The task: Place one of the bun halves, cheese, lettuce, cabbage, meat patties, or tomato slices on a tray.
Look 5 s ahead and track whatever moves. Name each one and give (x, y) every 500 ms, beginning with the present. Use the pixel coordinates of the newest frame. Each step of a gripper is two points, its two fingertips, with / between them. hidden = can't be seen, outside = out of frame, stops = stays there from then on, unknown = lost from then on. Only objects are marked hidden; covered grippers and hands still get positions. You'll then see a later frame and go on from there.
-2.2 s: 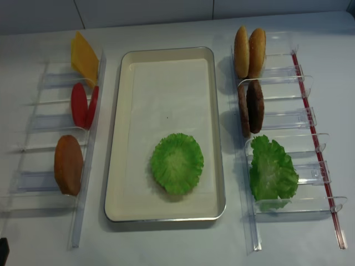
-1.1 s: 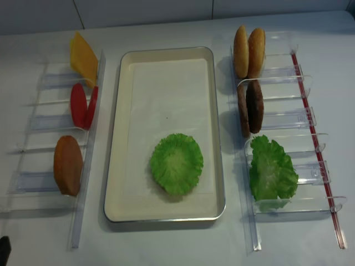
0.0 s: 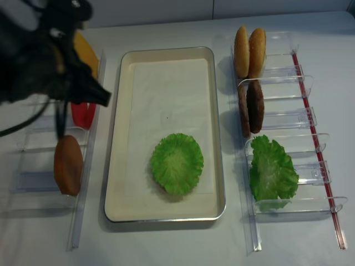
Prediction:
red tomato slice: (92, 108) (92, 108) (92, 108) (90, 108) (86, 105) (82, 109) (109, 124) (150, 120) (164, 133) (172, 150) (174, 155)
black robot gripper: (83, 95)/(62, 94) (100, 93)/(85, 91) (101, 100)/(86, 99) (96, 105)/(86, 104) (90, 101)/(84, 100) (86, 102)/(80, 102) (115, 114)/(109, 116) (146, 110)/(141, 114) (157, 124)/(153, 128) (165, 140)/(160, 144) (167, 145)/(163, 149)

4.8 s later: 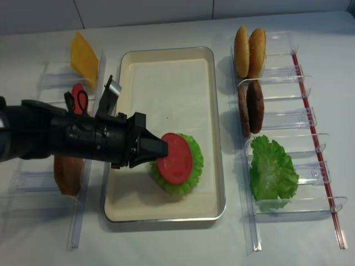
red tomato slice: (174, 158) (173, 151) (176, 155) (174, 156) (172, 160) stops
black robot gripper: (168, 149)/(163, 152) (167, 142)/(163, 146) (170, 146)/(164, 150) (170, 145)/(163, 152) (174, 143)/(159, 157) (169, 145)/(152, 156) (142, 122)/(119, 124) (92, 77)/(71, 76) (48, 116)/(27, 135) (19, 199)/(8, 232) (23, 241)/(0, 244)

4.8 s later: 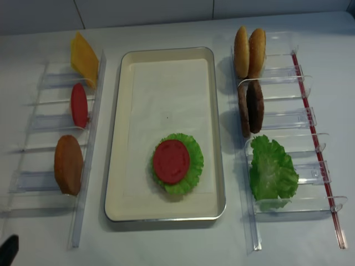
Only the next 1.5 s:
black robot gripper: (17, 237)/(0, 248) (32, 249)/(1, 239) (34, 252)/(1, 238) (26, 245)/(0, 236)

